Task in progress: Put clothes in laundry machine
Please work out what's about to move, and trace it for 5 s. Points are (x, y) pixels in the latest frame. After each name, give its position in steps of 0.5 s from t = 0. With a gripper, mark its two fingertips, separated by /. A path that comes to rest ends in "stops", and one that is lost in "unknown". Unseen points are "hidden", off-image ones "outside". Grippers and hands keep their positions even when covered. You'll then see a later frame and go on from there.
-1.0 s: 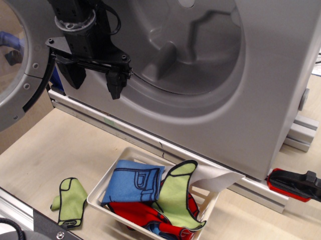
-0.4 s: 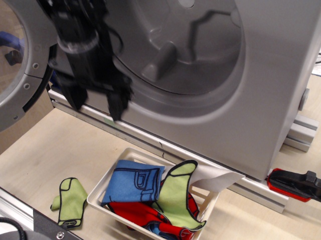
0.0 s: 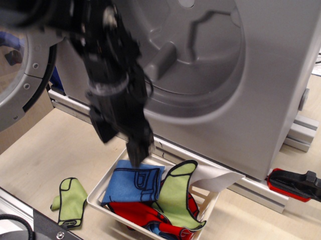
blue jeans cloth: (134, 183) (134, 183) (131, 185) (128, 186) (124, 187) (122, 176) (126, 155) (151, 110) (152, 76) (155, 70) (159, 64)
white cloth: (207, 178) (207, 178) (204, 178) (197, 177) (190, 176) stops
black robot gripper: (105, 143)/(136, 166) (127, 171)/(157, 201) (135, 182)/(161, 208) (138, 189)/(154, 205) (140, 196)/(147, 202) (137, 171)/(143, 175) (138, 136)/(144, 140) (161, 92)/(167, 95) (161, 58)/(168, 61) (164, 52)/(170, 55) (167, 46)/(173, 49)

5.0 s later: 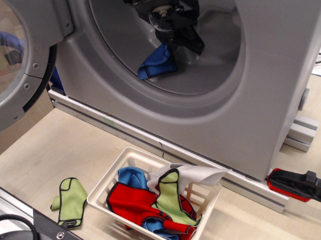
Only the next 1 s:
blue jeans cloth: (159, 64) (164, 74) (175, 82)
black robot gripper: (167, 46)/(173, 49) (157, 61)/(172, 72) (142, 78)/(169, 99)

